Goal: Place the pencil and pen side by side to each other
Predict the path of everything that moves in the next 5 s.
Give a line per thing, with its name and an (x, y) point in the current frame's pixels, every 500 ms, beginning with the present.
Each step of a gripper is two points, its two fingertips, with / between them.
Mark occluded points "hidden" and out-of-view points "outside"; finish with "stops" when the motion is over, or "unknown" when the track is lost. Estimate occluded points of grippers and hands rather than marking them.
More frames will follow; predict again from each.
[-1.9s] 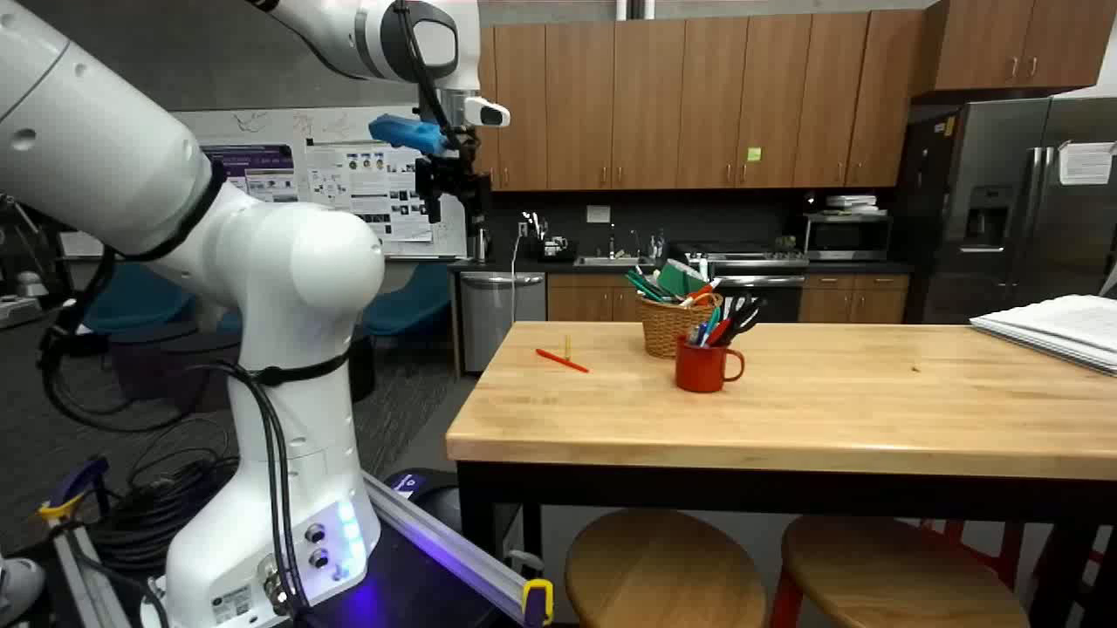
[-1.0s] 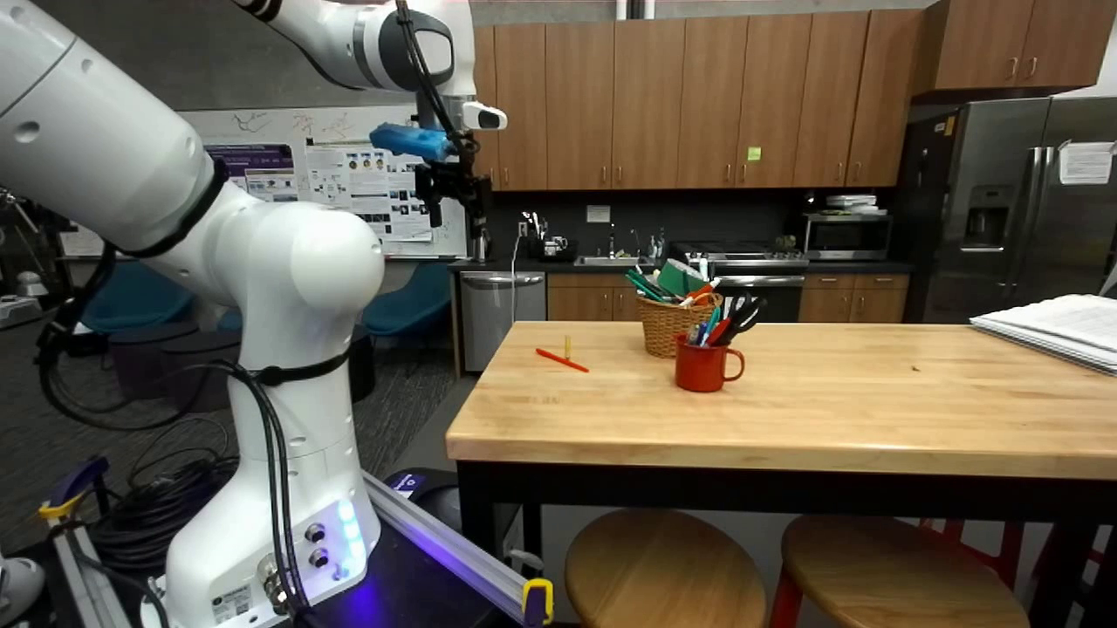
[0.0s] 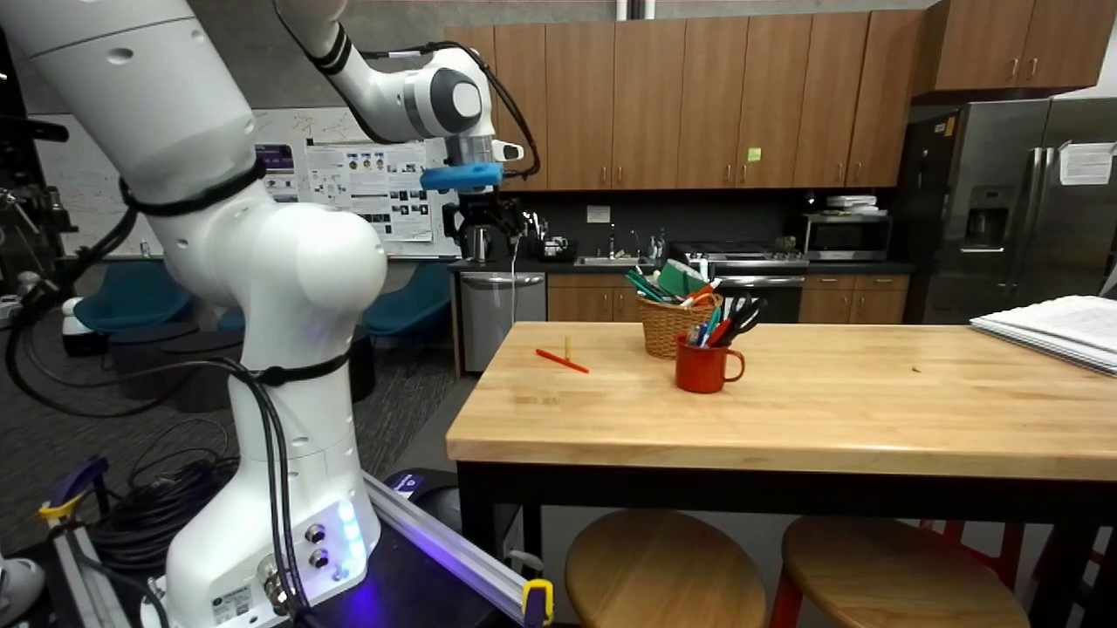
gripper: (511, 258)/(469, 260) (548, 258)/(507, 262) (573, 273)/(533, 277) (583, 287)/(544, 291) (580, 301)/(541, 304) (580, 301)/(541, 304) (576, 317)/(536, 319) (580, 330)/(540, 332) (581, 338)/(543, 340) (572, 345)/(553, 346) (562, 346)/(558, 346)

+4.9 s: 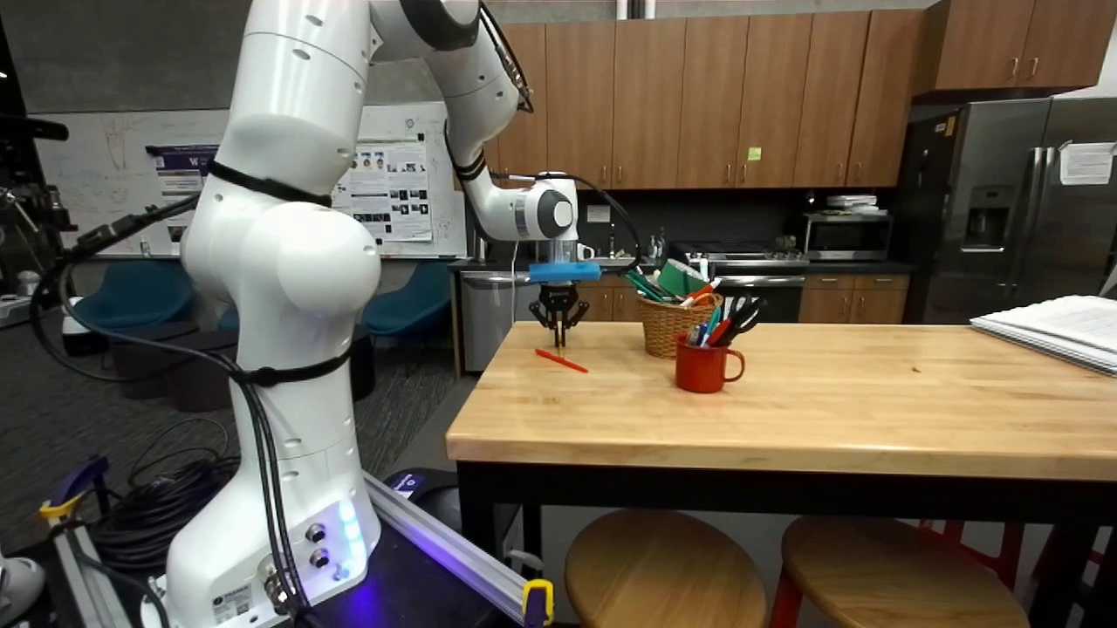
yellow pencil: (562, 347) (564, 347) (569, 336) (565, 333) (548, 336) (531, 341) (516, 346) (515, 354) (514, 359) (517, 363) (525, 366)
gripper: (562, 346)/(558, 346) (565, 344)/(561, 345) (572, 335)/(569, 335) (568, 333)/(564, 334) (554, 337)/(550, 337) (533, 341)/(530, 341) (519, 347)/(518, 346) (519, 358)/(519, 356) (518, 363)/(518, 362) (518, 366)/(518, 365) (531, 370)/(531, 368)

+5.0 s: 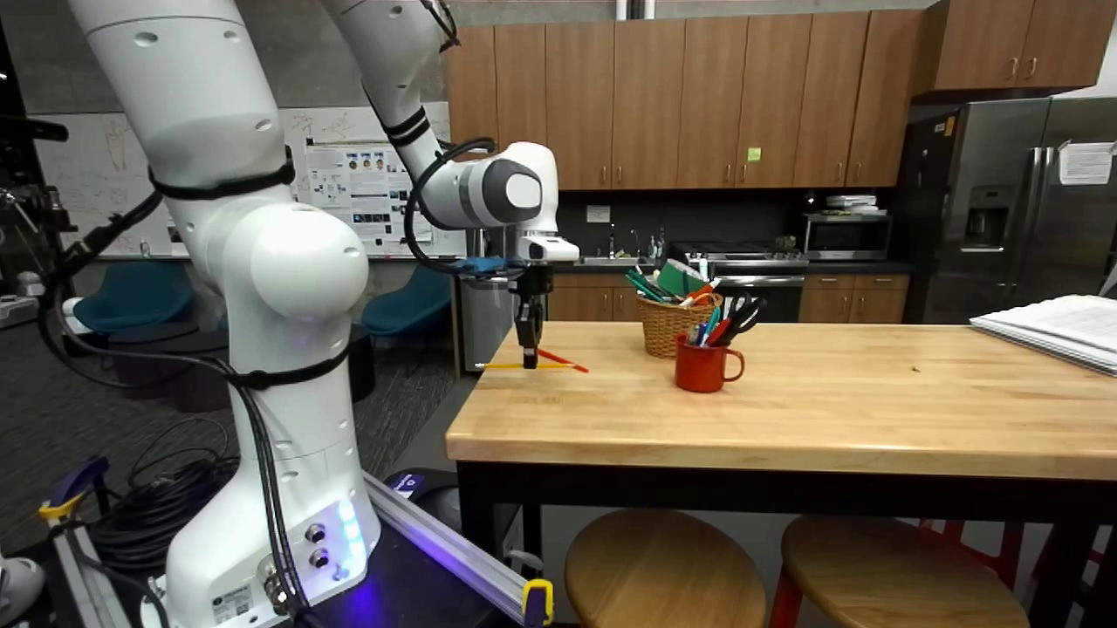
gripper: (531, 370)/(531, 368) (538, 371)/(539, 370) (541, 373)/(541, 372) (544, 377)/(544, 376) (546, 384)/(547, 383) (548, 386)/(550, 381) (550, 380)/(555, 368) (559, 361)/(566, 347) (557, 348)/(568, 334) (540, 346)/(555, 333) (533, 354)/(554, 343)

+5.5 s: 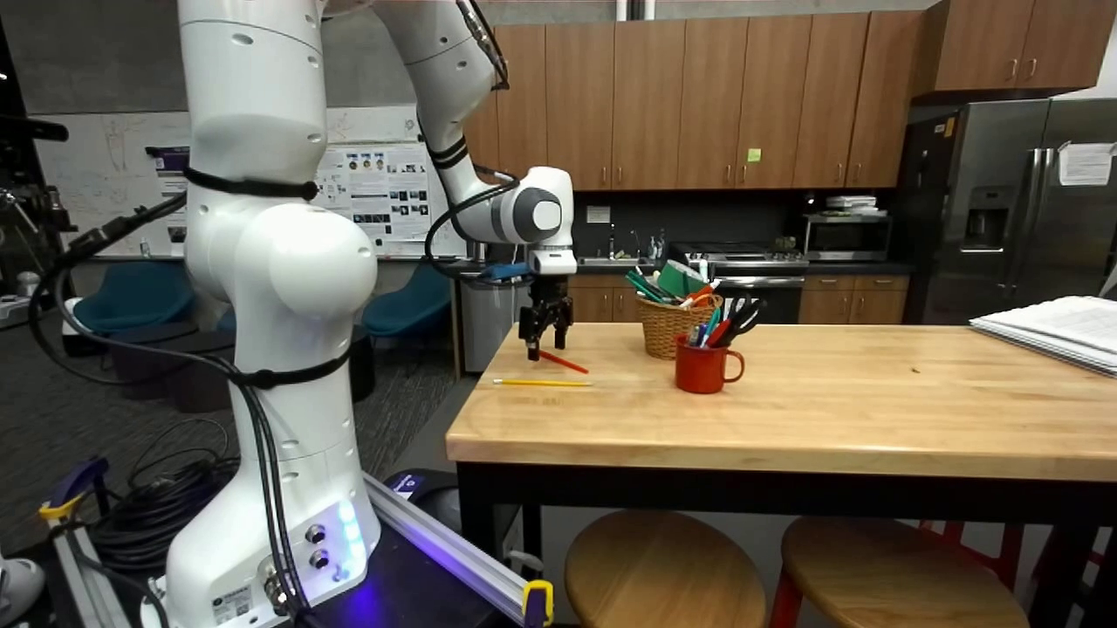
red pen: (562, 361) (562, 361) (560, 360) (564, 348) (566, 333) (566, 324) (562, 323) (555, 328) (566, 334) stops
gripper: (535, 360)/(559, 349) (543, 363)/(561, 355) (552, 362)/(555, 361) (554, 355)/(556, 354) (559, 337)/(560, 335) (560, 330)/(559, 329) (559, 328)/(557, 327) (552, 333)/(548, 332) (565, 343)/(561, 343) (584, 333)/(580, 335) (576, 328)/(573, 329)

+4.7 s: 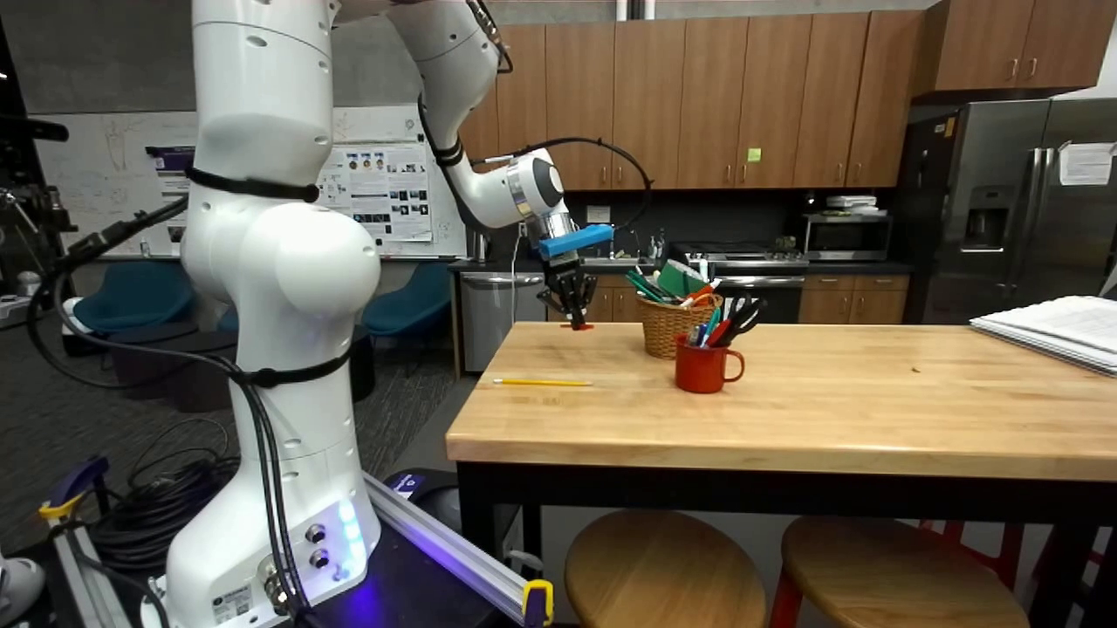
red pen: (576, 326) (560, 328) (556, 328) (555, 330) (554, 332) (549, 340) (543, 347) (536, 357) (533, 363) (534, 367) (539, 370)
gripper: (582, 329)/(579, 330) (567, 330)/(564, 332) (561, 333)/(559, 334) (564, 332)/(563, 332) (562, 337)/(562, 338) (558, 343)/(558, 344) (552, 350)/(551, 350) (545, 360)/(544, 361) (541, 367)/(540, 368) stops

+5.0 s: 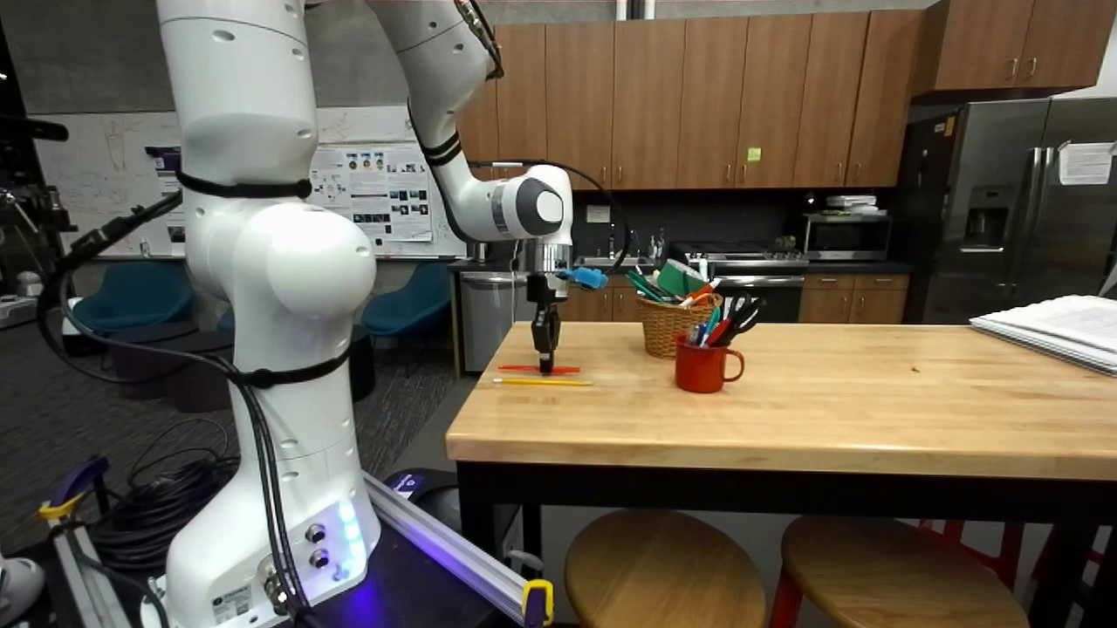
gripper: (548, 373)/(547, 373) (547, 373)/(546, 373) (542, 375)/(541, 376) (542, 375)/(541, 376) (543, 376)/(542, 376) (546, 376)/(545, 377) (550, 371)/(544, 376) (560, 348)/(543, 357) (567, 324)/(536, 332) (570, 308)/(529, 312) (567, 297)/(524, 297)

